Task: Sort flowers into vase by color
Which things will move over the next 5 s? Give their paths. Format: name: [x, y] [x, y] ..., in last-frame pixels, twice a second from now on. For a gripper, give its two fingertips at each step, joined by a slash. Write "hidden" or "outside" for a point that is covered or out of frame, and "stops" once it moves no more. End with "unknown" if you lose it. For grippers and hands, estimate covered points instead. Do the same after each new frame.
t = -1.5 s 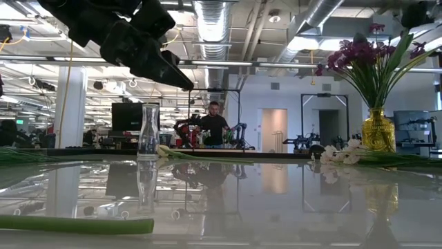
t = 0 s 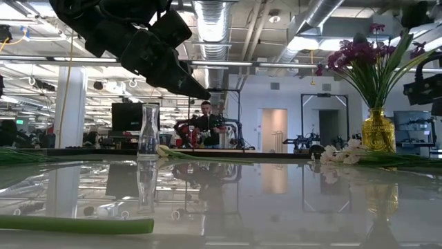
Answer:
small white flower bunch: [378, 157] [328, 89] [278, 21] [262, 17] [248, 14] [238, 14] [223, 15] [174, 23] [149, 34] [151, 50] [149, 64]
robot's left gripper: [209, 96]/[204, 93] [203, 105]/[198, 102] [212, 28]/[205, 17] [231, 7]/outside outside outside outside [176, 27]/[176, 27] [156, 65]/[156, 65] [160, 82]/[160, 82] [152, 92]/[157, 89]
robot's right gripper: outside [432, 151]/[434, 151] [304, 54]/[305, 55] [266, 16]/[267, 17] outside outside outside/[232, 3] [228, 14]/[235, 25] [230, 20]/[236, 31] [231, 24]/[236, 34] [232, 28]/[238, 38]

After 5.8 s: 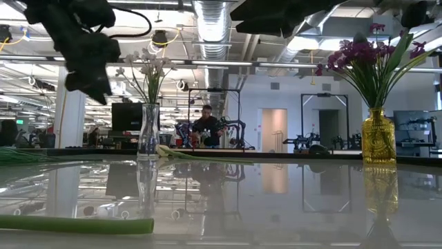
white flower bunch with long leaves: [21, 156] [21, 156] [21, 156] [25, 152] [44, 133] [63, 114] [75, 102] [75, 122] hidden [179, 7] [181, 9]
robot's left gripper: [107, 102]/[112, 94] [55, 120]/[57, 112] [35, 162]/[37, 158] [27, 158]/[27, 157] [138, 84]/[138, 84] [147, 76]/[147, 76] [147, 81]/[147, 80] [162, 76]/[159, 66] [177, 75]/[176, 69] [183, 5]/outside [185, 3]/outside
robot's right gripper: [231, 17]/[236, 30] outside/[233, 18] outside/[231, 13] outside [202, 18]/[199, 10] [191, 76]/[186, 56] [189, 76]/[188, 75] [205, 114]/[205, 114] [197, 31]/[197, 32] [183, 27]/[183, 28] [182, 29]/[182, 30]

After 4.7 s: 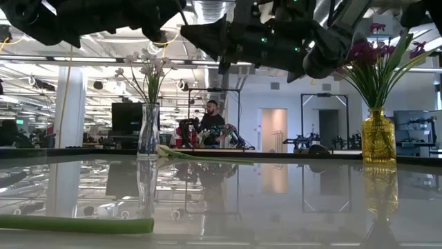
white flower bunch with long leaves: [179, 7] [182, 10] [166, 25] [156, 42] [153, 46] [152, 46] [151, 45] [149, 55] [147, 66] [145, 80] [146, 84]
robot's left gripper: [185, 1]/outside [185, 3]/[185, 3] [164, 31]/[164, 31] [159, 72]/[159, 72] [159, 66]/[159, 66] [154, 74]/[154, 74] [152, 71]/[152, 71] [148, 81]/[148, 81] [145, 89]/[145, 89] [138, 96]/[144, 96] [128, 98]/[138, 97]
robot's right gripper: [181, 30]/[181, 31] [181, 28]/[181, 35] [178, 42]/[179, 58] [177, 45]/[179, 62] [177, 51]/[179, 67] [178, 52]/[180, 68] [177, 52]/[179, 68] [177, 52]/[179, 68] [176, 50]/[178, 66] [176, 50]/[178, 66] [177, 58]/[179, 74]

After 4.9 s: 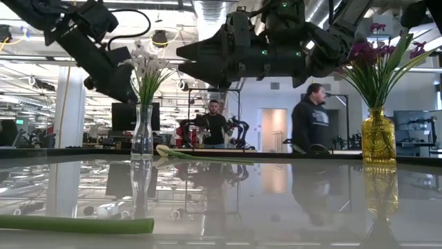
cream tulip: [193, 156] [193, 156] [193, 156] [193, 156] [192, 156] [192, 156] [171, 154] hidden [157, 157] stops
robot's left gripper: [128, 101]/[137, 101] [108, 86]/[118, 82] [91, 75]/[100, 67] [118, 76]/[119, 64] [122, 67]/[111, 51] [124, 67]/[114, 54] [135, 96]/[128, 81] [120, 103]/[102, 79] [126, 110]/[118, 93] [133, 94]/[124, 76] [132, 92]/[122, 72]
robot's right gripper: [176, 53]/[178, 69] [185, 104]/[193, 113] [196, 130]/[209, 131] [199, 166]/[210, 164] [203, 148]/[208, 148] [211, 169]/[220, 168] [219, 162]/[219, 162] [190, 102]/[190, 102] [163, 72]/[163, 72] [161, 141]/[169, 141] [152, 158]/[166, 159]

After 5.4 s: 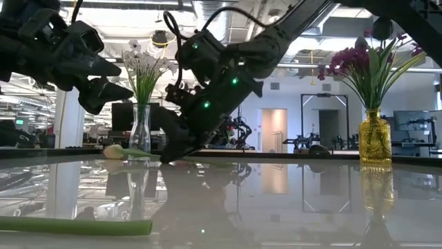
cream tulip: [156, 156] [181, 92] [194, 37] [191, 31] [188, 31] [160, 24] [110, 38] [119, 47] [126, 59] [129, 59] [131, 51]
robot's left gripper: [131, 92]/[120, 72] [93, 107]/[61, 80] [144, 41]/[127, 19] [178, 18]/outside [177, 5]/[175, 2] [163, 20]/[163, 20] [106, 18]/[106, 18] [121, 39]/[122, 39] [129, 50]/[129, 50] [133, 52]/[133, 52] [134, 43]/[134, 43]
robot's right gripper: [165, 171]/[167, 171] [204, 117]/[204, 117] [194, 23]/[194, 24] [171, 18]/[172, 19] [171, 16]/[172, 17] [179, 10]/[187, 28] [190, 34]/[197, 51] [188, 29]/[196, 47] [191, 41]/[199, 56] [192, 51]/[201, 63] [193, 51]/[200, 63]

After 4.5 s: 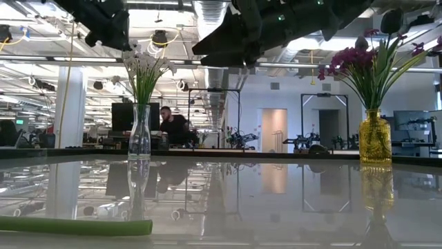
cream tulip: [129, 59] [131, 51] [131, 53] [132, 55] [132, 65] [133, 77] [133, 89] [133, 94] stops
robot's left gripper: [133, 52]/[133, 52] [134, 43]/[134, 43] [134, 45]/[134, 45] [136, 46]/[136, 46] [133, 65]/[133, 65] [133, 74]/[135, 73] [108, 77]/[114, 74] [80, 76]/[81, 65] [76, 64]/[66, 44] [85, 67]/[69, 46] [81, 65]/[62, 44]
robot's right gripper: [192, 51]/[201, 63] [193, 51]/[200, 63] [193, 53]/[201, 64] [194, 55]/[201, 67] [194, 56]/[201, 67] [194, 54]/[201, 66] [194, 53]/[201, 65] [194, 24]/[197, 44] outside/[131, 13] outside outside

